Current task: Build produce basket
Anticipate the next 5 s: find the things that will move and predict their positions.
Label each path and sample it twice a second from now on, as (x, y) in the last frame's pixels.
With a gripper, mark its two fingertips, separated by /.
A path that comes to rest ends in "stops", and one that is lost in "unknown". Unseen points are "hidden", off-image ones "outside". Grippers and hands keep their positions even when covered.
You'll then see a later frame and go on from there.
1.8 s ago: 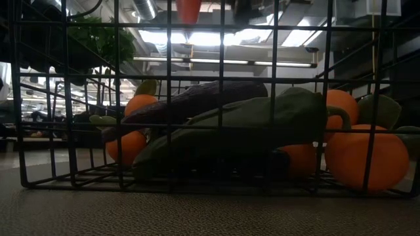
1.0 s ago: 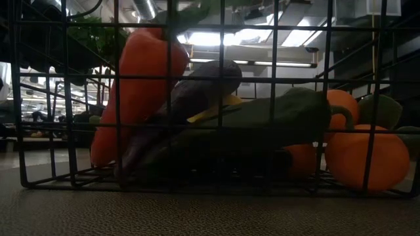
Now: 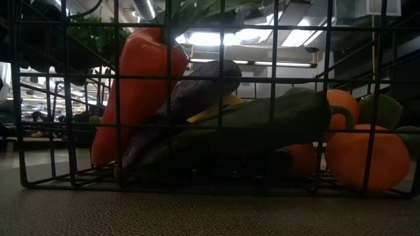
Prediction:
pink dragon fruit: hidden hidden hidden hidden hidden hidden hidden (251, 10) (274, 4) (291, 3) (288, 20)
right gripper: outside (184, 88)/(196, 85) (184, 108)/(198, 105) (186, 129)/(202, 126) (188, 134)/(203, 131) (192, 121)/(205, 117) (215, 61)/(227, 62) (236, 10)/(247, 16) outside outside (287, 8)/(281, 23)

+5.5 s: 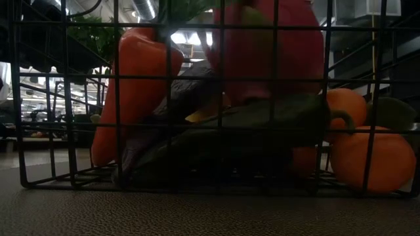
orange carrot with leaves: (141, 80) (140, 80) (139, 80) (136, 80) (123, 79) (121, 79) stops
pink dragon fruit: (268, 50) (261, 50) (260, 50) (254, 52) (226, 57) (226, 58) (220, 62) stops
purple sweet potato: (171, 117) (169, 119) (168, 119) (165, 120) (148, 129) (148, 129) (140, 140) stops
dark green pepper: (239, 136) (239, 136) (239, 136) (239, 137) (240, 140) (240, 140) (238, 146) stops
right gripper: (268, 29)/(262, 49) (261, 29)/(256, 49) (260, 29)/(255, 49) (253, 23)/(250, 44) (220, 10)/(230, 29) (220, 10)/(233, 26) outside outside outside outside outside

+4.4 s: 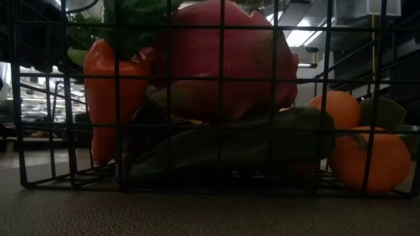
green lettuce: hidden hidden hidden hidden hidden (371, 71) (282, 14) (261, 1) (270, 13) (282, 34) (294, 56)
right gripper: outside outside outside outside outside (387, 66)/(367, 72) outside outside (272, 13)/(262, 23) (271, 26)/(262, 35) (270, 47)/(260, 54)

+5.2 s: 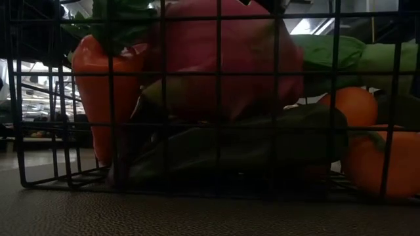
orange carrot with leaves: (110, 75) (101, 73) (92, 70) (83, 68) stops
pink dragon fruit: (219, 58) (214, 58) (209, 58) stops
green lettuce: (299, 64) (295, 65) (292, 66) (289, 66) (293, 71) stops
purple sweet potato: (135, 140) (131, 142) (128, 143) (125, 144) (127, 145) stops
dark green pepper: (243, 146) (243, 146) (243, 147) (243, 147) (248, 145) (252, 145) stops
right gripper: (269, 56)/(259, 62) (267, 56)/(257, 63) (265, 57)/(255, 64) (262, 58)/(253, 64) (263, 53)/(252, 61) (255, 28)/(242, 37) (251, 8)/(238, 18) (266, 14)/(251, 22) outside outside outside

